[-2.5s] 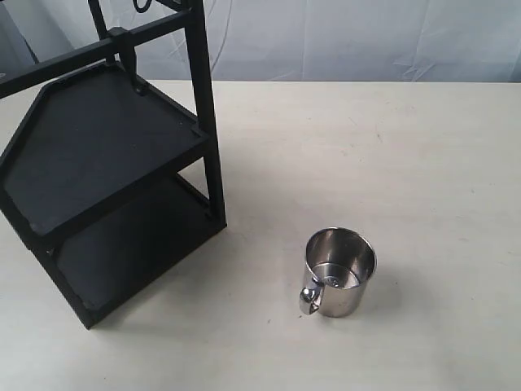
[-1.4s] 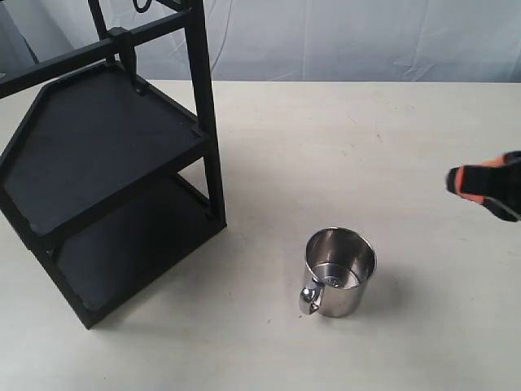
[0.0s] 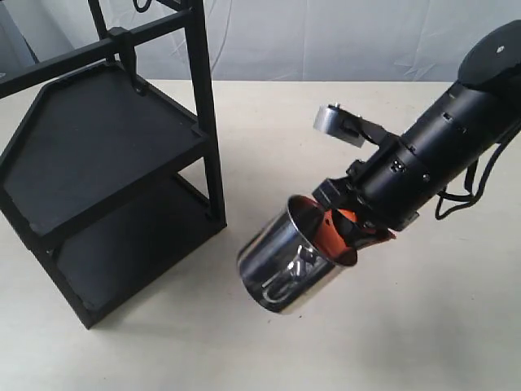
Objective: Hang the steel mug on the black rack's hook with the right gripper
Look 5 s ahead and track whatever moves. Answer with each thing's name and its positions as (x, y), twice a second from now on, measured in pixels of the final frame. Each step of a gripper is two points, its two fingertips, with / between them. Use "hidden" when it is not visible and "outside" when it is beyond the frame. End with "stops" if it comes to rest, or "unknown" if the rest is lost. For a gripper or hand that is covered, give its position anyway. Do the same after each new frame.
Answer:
steel mug: (295, 256) (217, 152) (181, 123) (183, 136) (178, 132) (171, 116) (167, 122) (166, 124) (167, 114) stops
robot's right gripper: (314, 263)/(317, 263) (223, 144)/(225, 147) (200, 151)/(202, 154) (201, 170)/(203, 172) (197, 166)/(199, 169) (192, 147)/(194, 150) (185, 161)/(187, 165) (186, 164)/(188, 167) (181, 147)/(182, 150) (188, 156)/(190, 159) (184, 146)/(205, 179)

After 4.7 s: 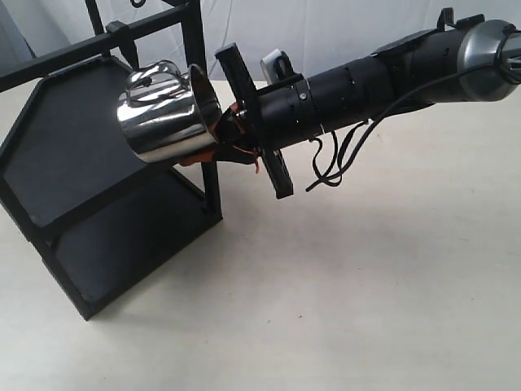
steel mug: (168, 113) (172, 116) (161, 130) (165, 131) stops
robot's right gripper: (188, 156)/(190, 159) (182, 143)/(205, 180) (171, 125)/(191, 166) (198, 103)/(215, 144) (262, 123)/(287, 151) (395, 158)/(397, 158) (467, 124)/(467, 124) (511, 34)/(511, 34) outside outside outside

